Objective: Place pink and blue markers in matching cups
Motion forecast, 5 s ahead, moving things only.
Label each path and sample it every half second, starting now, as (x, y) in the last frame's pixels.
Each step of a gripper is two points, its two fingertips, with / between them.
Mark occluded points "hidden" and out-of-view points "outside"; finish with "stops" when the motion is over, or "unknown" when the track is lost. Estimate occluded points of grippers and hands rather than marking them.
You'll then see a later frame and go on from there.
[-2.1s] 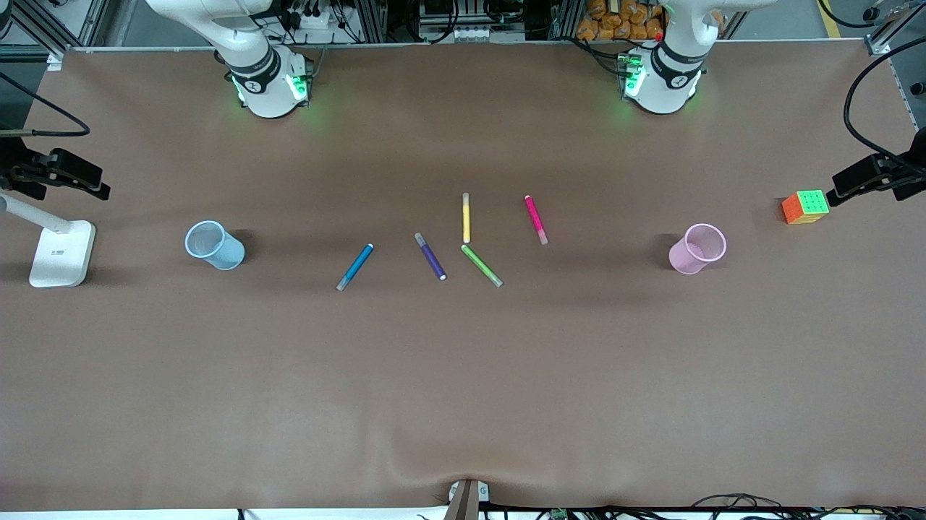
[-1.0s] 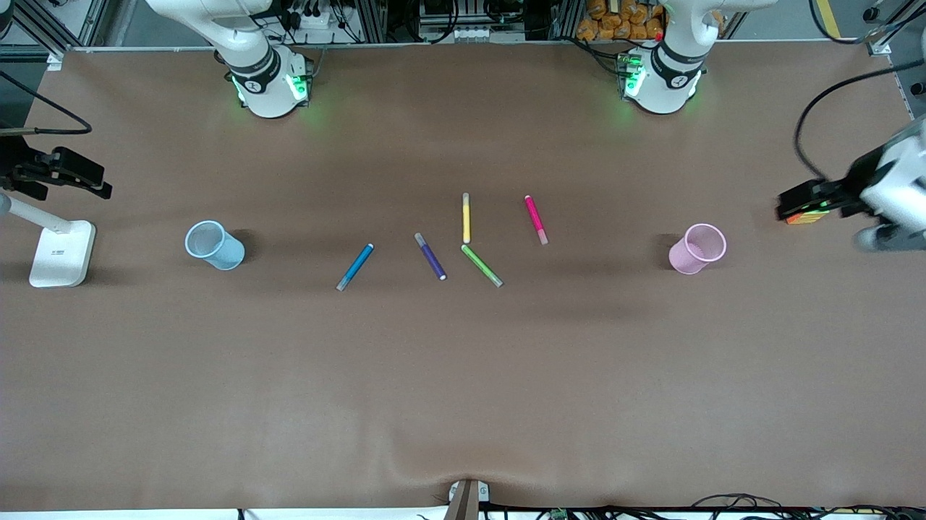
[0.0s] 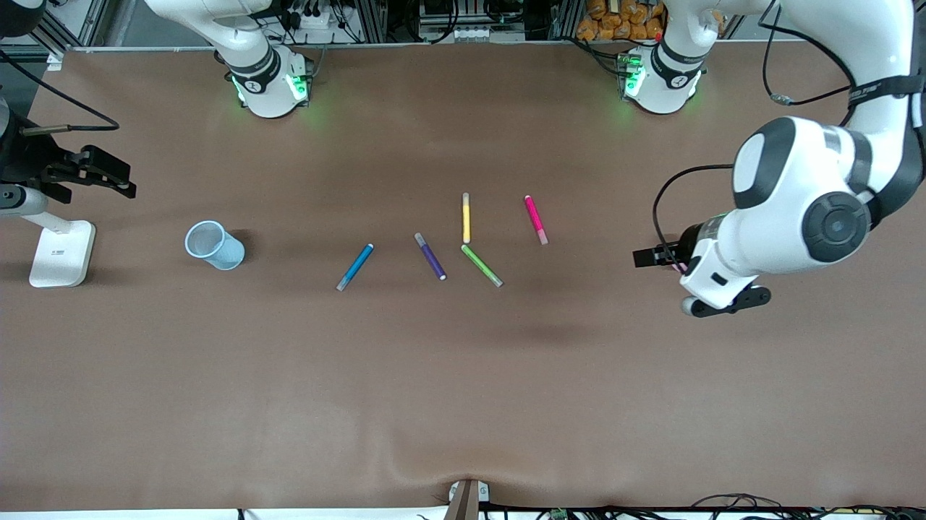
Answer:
pink marker: (535, 220) (535, 220) (535, 220) (535, 220) (535, 220) (536, 221) (537, 224) (538, 227) (576, 238) hidden hidden
robot's left gripper: (640, 258)/(685, 249) (602, 256)/(645, 246) (568, 254)/(608, 243) (544, 246)/(580, 235) (537, 242)/(565, 233) (535, 236)/(556, 229) (540, 233)/(546, 231) (544, 241)/(549, 239) (583, 255)/(589, 251) (643, 250)/(649, 245) (704, 253)/(710, 248)
robot's right gripper: (73, 198)/(132, 192) (83, 201)/(141, 194) (91, 200)/(149, 192) (95, 204)/(153, 196) (100, 215)/(156, 208) (96, 218)/(152, 213) (103, 232)/(158, 228) (112, 245)/(166, 240) (136, 252)/(189, 249) (198, 269)/(243, 278) (282, 284)/(321, 299)

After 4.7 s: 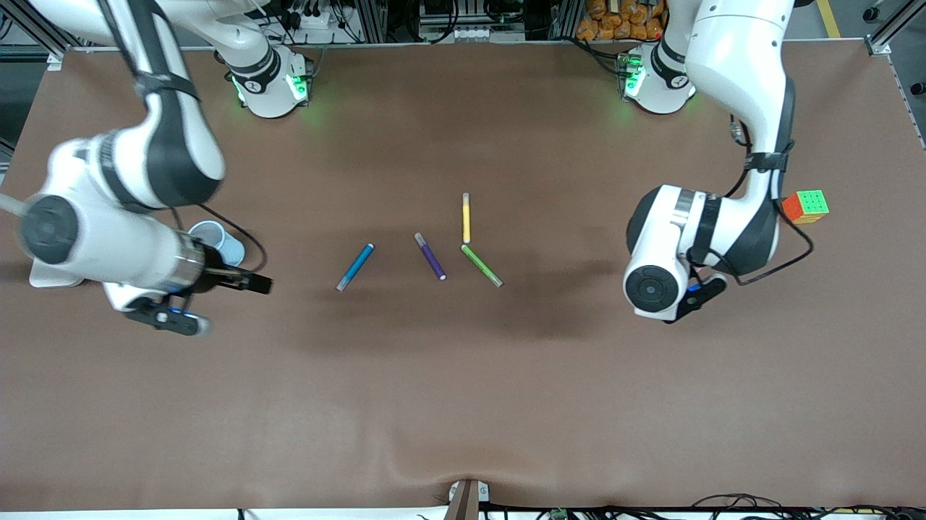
blue marker: (354, 267) (354, 267) (354, 267) (354, 267) (354, 267) (354, 267) (354, 267) (354, 267) (297, 284) (241, 302) (195, 295)
robot's left gripper: (665, 250)/(671, 245) (717, 251)/(723, 246) (731, 254)/(736, 249) (737, 266)/(741, 260) (732, 266)/(736, 260) (722, 274)/(738, 251) (726, 265)/(768, 234) (745, 230)/(799, 208) (801, 189)/(859, 168) (834, 171)/(892, 148) (825, 151)/(884, 131)
robot's right gripper: (226, 276)/(269, 287) (298, 284)/(336, 299) (303, 282)/(340, 298) (311, 279)/(346, 295) (312, 276)/(346, 292) (333, 264)/(363, 282) (327, 266)/(354, 284) (338, 277)/(344, 281) (310, 295)/(316, 298) (235, 323)/(244, 322) (188, 314)/(197, 309)

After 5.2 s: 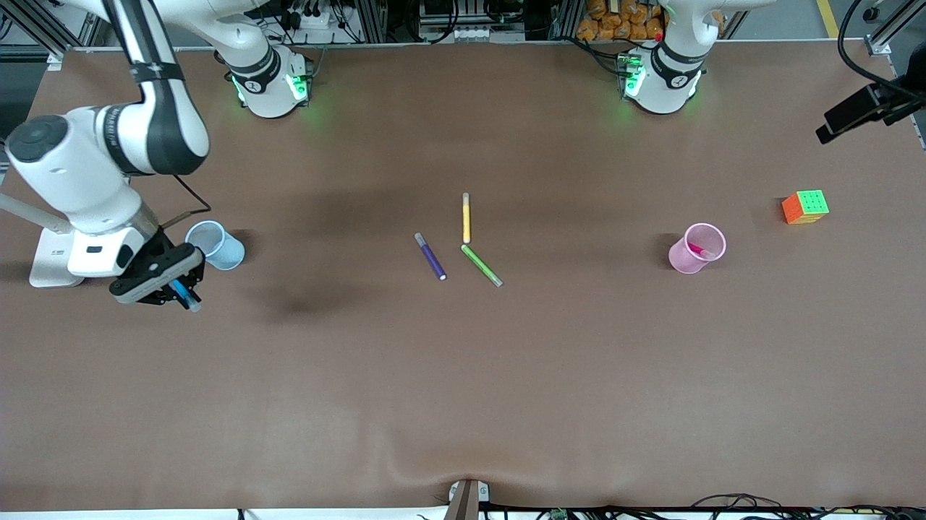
blue marker: (179, 290) (174, 265) (184, 247) (197, 239) (209, 240) (215, 245) stops
robot's left gripper: (823, 140)/(882, 122) (827, 130)/(886, 115) (818, 141)/(875, 127) (796, 162)/(851, 149) (798, 160)/(856, 154) (792, 168)/(848, 163) (801, 175)/(861, 168) (803, 185)/(865, 179) stops
robot's right gripper: (186, 306)/(195, 301) (193, 278)/(198, 271) (201, 253)/(203, 245) (213, 243)/(214, 235) (214, 239)/(215, 228) (183, 266)/(191, 225) (154, 281)/(172, 236) (128, 287)/(160, 246) (103, 274)/(146, 244) (89, 223)/(141, 207) (61, 180)/(116, 181)

